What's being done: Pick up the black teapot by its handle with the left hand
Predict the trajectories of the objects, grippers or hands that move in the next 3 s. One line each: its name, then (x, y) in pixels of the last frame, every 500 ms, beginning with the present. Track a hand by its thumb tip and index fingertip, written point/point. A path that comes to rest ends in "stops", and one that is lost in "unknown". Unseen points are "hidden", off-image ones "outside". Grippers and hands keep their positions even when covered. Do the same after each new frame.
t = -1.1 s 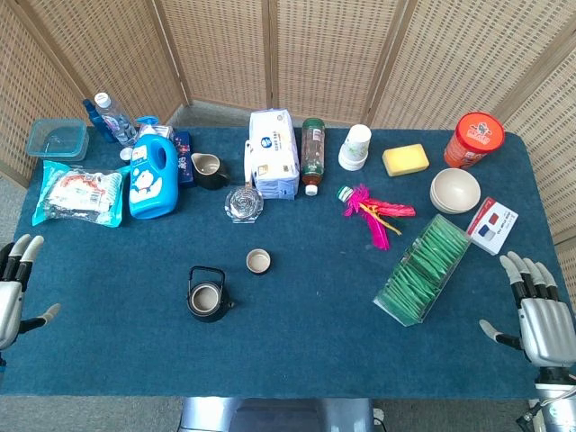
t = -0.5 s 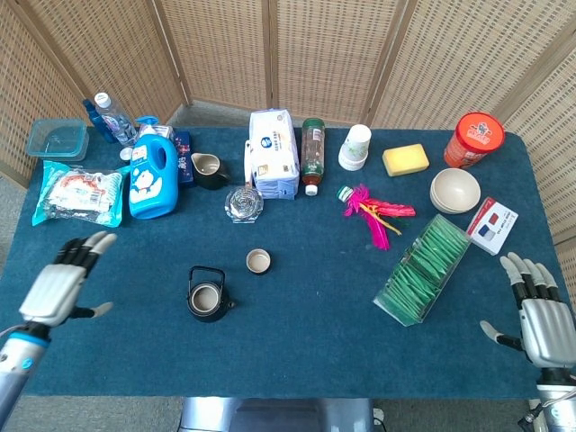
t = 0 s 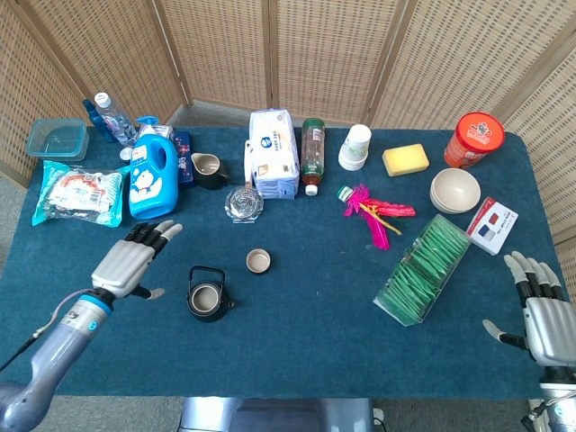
black teapot: (208, 297) (208, 297) (208, 297) (208, 297) (210, 287) (210, 263) (206, 251)
left robot hand: (163, 291)/(181, 226) (195, 289)/(215, 227) (209, 282)/(229, 222) (216, 277)/(234, 231) (213, 267)/(216, 252) (210, 244)/(210, 231) (206, 229)/(206, 217)

